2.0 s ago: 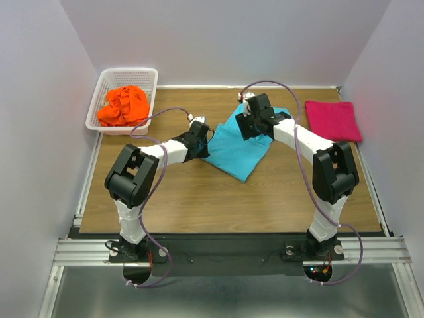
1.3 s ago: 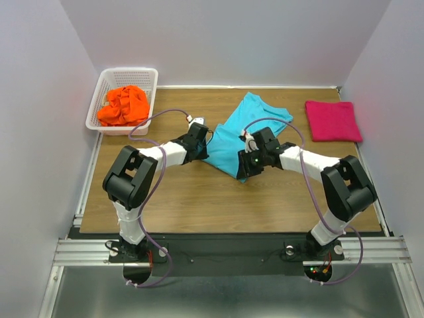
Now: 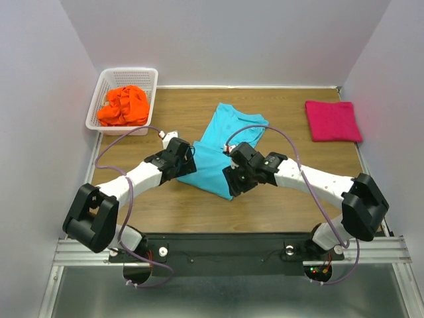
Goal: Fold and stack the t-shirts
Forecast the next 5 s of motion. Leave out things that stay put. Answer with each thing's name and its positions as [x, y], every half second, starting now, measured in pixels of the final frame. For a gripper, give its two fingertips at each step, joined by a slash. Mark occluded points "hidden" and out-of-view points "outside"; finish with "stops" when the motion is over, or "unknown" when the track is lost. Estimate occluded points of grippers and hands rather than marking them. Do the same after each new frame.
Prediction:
turquoise t-shirt: [223, 150] [224, 150] [225, 150] [225, 150] [225, 153] [224, 159] [221, 166] [220, 164] [223, 159] stops
robot's left gripper: [174, 172]/[192, 168] [172, 182]/[186, 176] [176, 177]/[185, 173] [176, 178]/[186, 174] [184, 177]/[184, 177] [178, 185]/[178, 185] [170, 168]/[170, 168] [179, 142]/[179, 142] [200, 127]/[200, 127] [210, 127]/[210, 127] [213, 125]/[213, 125]
robot's right gripper: [230, 195]/[238, 190] [229, 195]/[236, 188] [224, 198]/[230, 190] [222, 198]/[227, 191] [224, 197]/[226, 194] [223, 208]/[223, 208] [214, 200]/[214, 200] [229, 169]/[229, 169] [242, 158]/[242, 158] [249, 158]/[249, 158] [251, 156]/[251, 156]

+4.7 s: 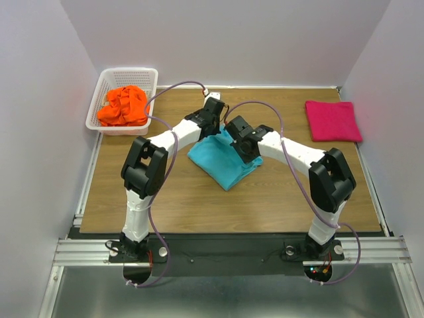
turquoise t-shirt: [224, 158] [225, 156] [225, 156] [225, 156] [226, 156] [230, 156] [231, 167] stops
robot's left gripper: [212, 129]/[212, 129] [213, 125]/[213, 125] [215, 126]/[215, 126] [208, 124]/[223, 125] [199, 117]/[215, 117] [200, 144]/[212, 145] [198, 176]/[210, 173] [215, 141]/[224, 140] [207, 145]/[212, 144] [197, 143]/[213, 141] [190, 170]/[207, 170]
robot's right gripper: [251, 158]/[251, 158] [251, 154]/[251, 154] [253, 157]/[253, 157] [255, 158]/[261, 155] [242, 152]/[248, 150] [257, 158]/[262, 157] [253, 151]/[259, 149] [241, 141]/[248, 141] [243, 151]/[248, 152] [247, 140]/[253, 140] [253, 166]/[259, 167]

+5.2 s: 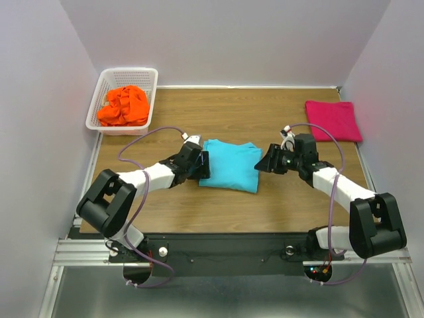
turquoise t-shirt: [231, 166] [230, 166] [227, 170] [227, 170] [226, 169] [225, 169] [225, 170] [226, 168] [224, 167] [221, 166] [220, 165]
robot's left gripper: [195, 173]/[209, 172] [204, 175]/[204, 175] [202, 184]/[203, 184] [189, 174]/[206, 171] [199, 162]/[200, 161] [195, 160]/[199, 158] [206, 182]/[206, 182] [205, 181]/[205, 181] [200, 178]/[202, 178] [206, 172]/[223, 176] [241, 187]/[252, 200]
robot's right gripper: [254, 167]/[260, 168] [254, 169]/[261, 170] [255, 170]/[262, 171] [248, 161]/[254, 162] [238, 156]/[242, 158] [240, 153]/[244, 154] [229, 187]/[230, 187] [236, 184]/[237, 184] [242, 190]/[243, 191] [259, 146]/[275, 149] [285, 163]/[305, 171]

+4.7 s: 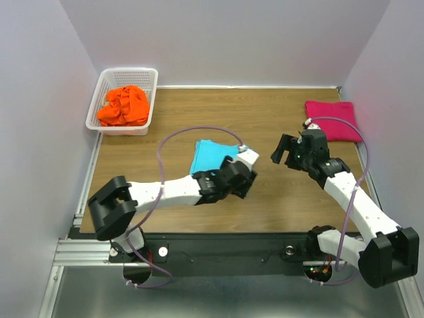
turquoise t-shirt: [221, 166] [220, 165] [220, 165] [219, 165] [221, 165] [221, 165] [242, 156] [279, 134] [306, 118] [318, 113] [323, 113]
robot's left gripper: [230, 175]/[245, 185] [239, 187]/[249, 201] [244, 194]/[245, 195] [240, 178]/[240, 178] [242, 174]/[242, 174] [244, 176]/[244, 176] [230, 156]/[248, 165] [167, 149]/[187, 148] [157, 155]/[177, 152] stops
robot's right gripper: [273, 155]/[293, 161] [287, 163]/[307, 172] [284, 164]/[303, 173] [266, 166]/[281, 176] [251, 157]/[260, 170] [230, 158]/[237, 167] [253, 148]/[253, 148] [304, 123]/[304, 123] [320, 104]/[320, 104] [332, 94]/[332, 94] [340, 99]/[340, 99]

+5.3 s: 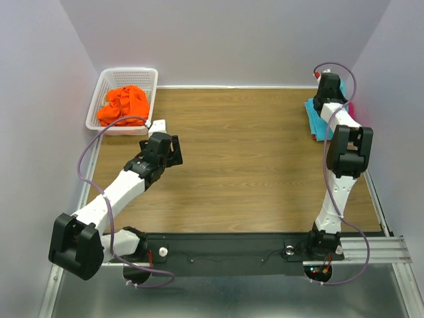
turquoise t-shirt: [328, 114] [329, 117] [337, 120] [352, 125] stops
robot's left gripper: [157, 157]/[177, 155] [158, 156]/[177, 153] [153, 149]/[174, 146] [146, 147]/[167, 143] [145, 150]/[166, 146] [147, 151]/[168, 148] [148, 152]/[169, 149] [150, 152]/[171, 149] stops
robot's right gripper: [347, 102]/[348, 102] [344, 108]/[351, 104] [355, 100]/[376, 94] [364, 102]/[386, 102] [355, 109]/[366, 109] [342, 121]/[354, 122] [336, 126]/[348, 126] [335, 124]/[348, 124] [344, 126]/[349, 126] [353, 119]/[353, 119] [357, 107]/[358, 107]

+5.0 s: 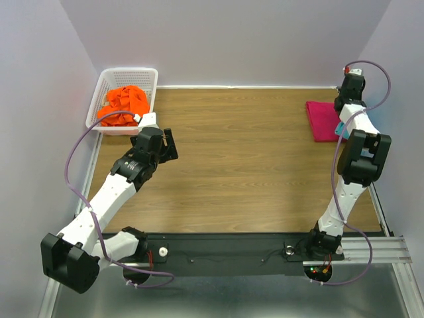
turquoise t-shirt: [354, 124] [337, 117] [334, 120] [335, 121] [336, 122] [337, 123] stops
robot's right gripper: [357, 106]/[357, 106] [333, 98]/[334, 98] [313, 117]/[324, 114] [305, 116]/[316, 115] [308, 124]/[316, 124] [310, 128]/[317, 128] [315, 128]/[315, 128] [318, 132]/[318, 132] [302, 131]/[312, 127] [312, 105]/[314, 105] [298, 111]/[300, 111]

